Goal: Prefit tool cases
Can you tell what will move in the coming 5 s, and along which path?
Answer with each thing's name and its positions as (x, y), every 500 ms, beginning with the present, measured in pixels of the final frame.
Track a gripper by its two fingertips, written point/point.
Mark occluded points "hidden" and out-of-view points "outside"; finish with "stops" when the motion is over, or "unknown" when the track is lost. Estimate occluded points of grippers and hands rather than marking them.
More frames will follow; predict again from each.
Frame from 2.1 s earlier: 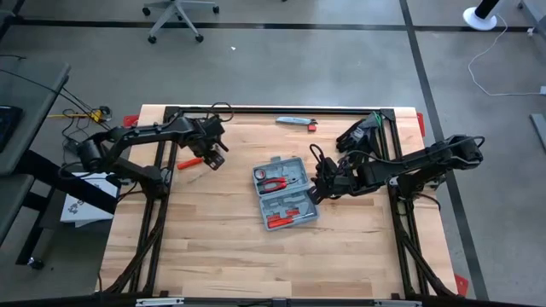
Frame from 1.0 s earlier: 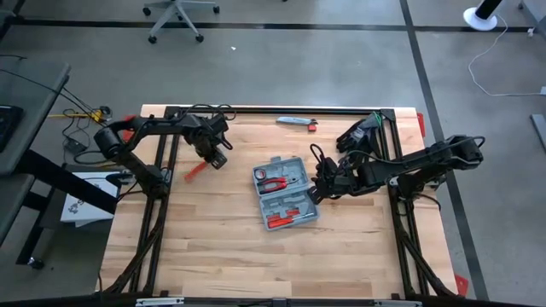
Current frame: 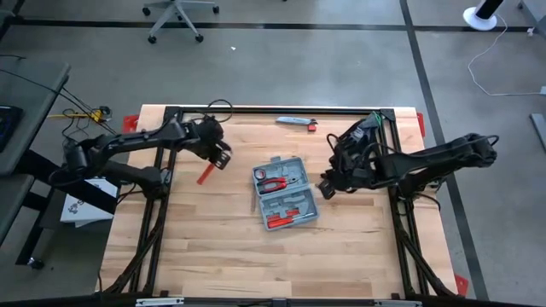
red-handled hammer: (213, 164) (246, 186) (279, 197) (286, 204) (287, 208) (288, 209) (288, 204) (286, 191) (285, 183) stops
open grey tool case: (286, 194) (286, 194) (286, 194) (285, 194) (285, 196) (285, 197) (284, 193) (279, 182) (274, 177) stops
robot's left gripper: (220, 156)/(221, 156) (253, 177)/(254, 177) (294, 189)/(295, 189) (296, 200)/(297, 200) (297, 203)/(298, 205) (296, 204)/(298, 208) (300, 192)/(300, 192) (301, 189)/(301, 189) (306, 193)/(306, 193) (304, 207)/(304, 208) (291, 182)/(291, 182)
robot's right gripper: (321, 175)/(324, 173) (336, 170)/(339, 167) (336, 171)/(339, 168) (351, 162)/(354, 159) stops

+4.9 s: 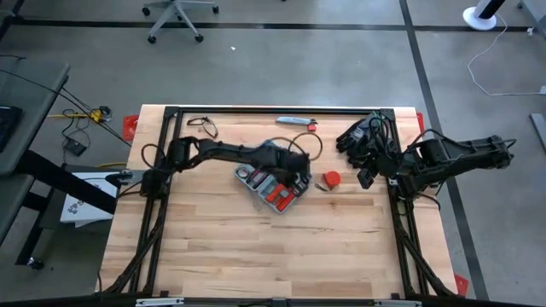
red-handled hammer: (285, 183) (285, 183) (285, 183) (284, 183) (282, 183) (282, 194) (282, 211) stops
open grey tool case: (274, 177) (274, 177) (274, 177) (272, 177) (271, 177) (275, 185) (282, 199) stops
robot's left gripper: (292, 181)/(292, 181) (289, 183)/(289, 183) (287, 179)/(287, 179) (286, 181)/(286, 181) (286, 175)/(286, 175) (297, 187)/(297, 187) (295, 223)/(295, 223) (280, 194)/(281, 195) (251, 186)/(258, 188) (246, 194)/(255, 194) (249, 201)/(258, 201)

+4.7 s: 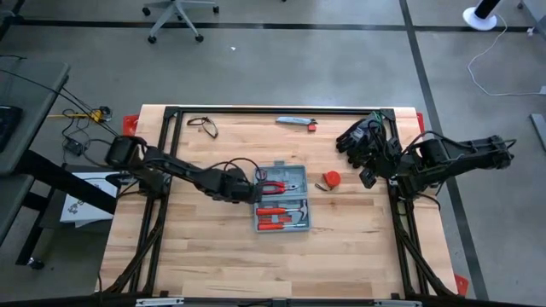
red-handled hammer: (282, 211) (288, 212) (290, 212) (290, 212) (290, 212) (290, 212) (290, 212) (290, 212) (290, 212) (290, 213) (296, 217)
open grey tool case: (282, 199) (288, 200) (290, 200) (290, 200) (290, 200) (290, 200) (290, 200) (290, 200) (290, 200) (290, 201) (296, 205)
robot's left gripper: (242, 195)/(252, 195) (243, 202)/(252, 203) (240, 204)/(241, 205) (253, 204)/(254, 205) (281, 203)/(281, 204) (277, 202)/(277, 204) (277, 202)/(278, 206) (281, 194)/(282, 198) (281, 182)/(283, 185) (277, 181)/(279, 185) (275, 181)/(278, 185)
robot's right gripper: (359, 161)/(362, 158) (359, 161)/(362, 158) (359, 161)/(362, 158) (360, 160)/(363, 157) (360, 160)/(363, 157) (360, 160)/(363, 157) (360, 160)/(363, 157) (352, 165)/(355, 162) (306, 198)/(306, 198) (294, 210)/(294, 210) (295, 208)/(295, 208)

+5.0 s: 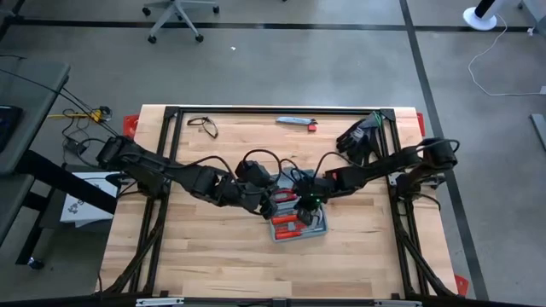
robot's left gripper: (275, 181)/(278, 185) (275, 181)/(278, 185) (273, 181)/(275, 185) (270, 186)/(273, 190) (280, 202)/(282, 205) (283, 215)/(285, 218) (285, 203)/(287, 206) (277, 167)/(279, 170) (283, 193)/(284, 196) (284, 215)/(284, 215) (287, 205)/(287, 205)
robot's right gripper: (295, 208)/(295, 208) (295, 211)/(295, 211) (296, 207)/(296, 207) (295, 210)/(295, 210) (298, 213)/(298, 213) (299, 214)/(299, 214) (301, 201)/(301, 201) (316, 182)/(316, 182) (317, 188)/(317, 188) (306, 214)/(306, 214) (308, 206)/(308, 206)

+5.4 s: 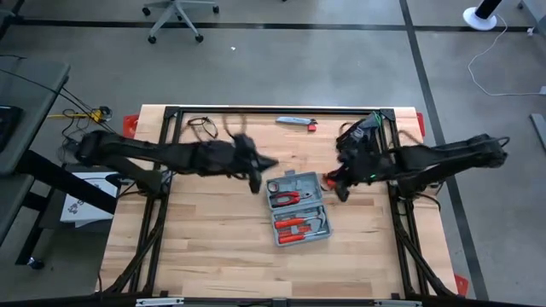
robot's left gripper: (278, 160)/(278, 160) (262, 133)/(262, 133) (270, 144)/(270, 144) (270, 151)/(270, 151) (267, 148)/(267, 148) stops
robot's right gripper: (325, 178)/(325, 178) (342, 161)/(342, 161) (322, 148)/(322, 148) (312, 132)/(312, 132) (312, 125)/(312, 125) (314, 126)/(314, 126) (314, 138)/(314, 138) (307, 137)/(307, 137) (314, 124)/(314, 124) (309, 131)/(309, 131) (301, 145)/(301, 145)

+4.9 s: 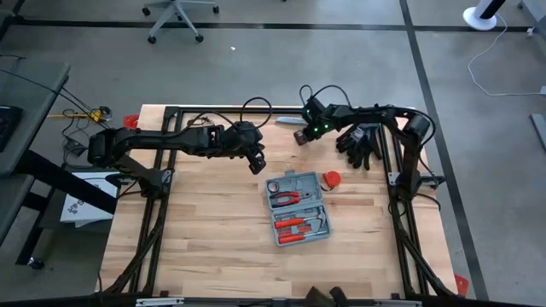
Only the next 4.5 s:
red-handled hammer: (300, 220) (300, 220) (300, 220) (296, 232) (292, 244) (291, 249) stops
open grey tool case: (299, 208) (299, 208) (299, 208) (296, 219) (293, 230) (292, 235) stops
robot's left gripper: (263, 145)/(264, 145) (263, 149)/(263, 149) (264, 157)/(264, 157) (268, 170)/(268, 170) (270, 178)/(270, 178) (284, 168)/(284, 168) (280, 157)/(284, 161) (282, 155)/(287, 163) (285, 157)/(290, 165) (286, 163)/(292, 171)
robot's right gripper: (304, 141)/(304, 141) (291, 163)/(291, 163) (290, 165)/(290, 165) (306, 166)/(306, 166) (307, 188)/(307, 188) (315, 172)/(315, 172) (322, 162)/(322, 162) (324, 155)/(324, 155) stops

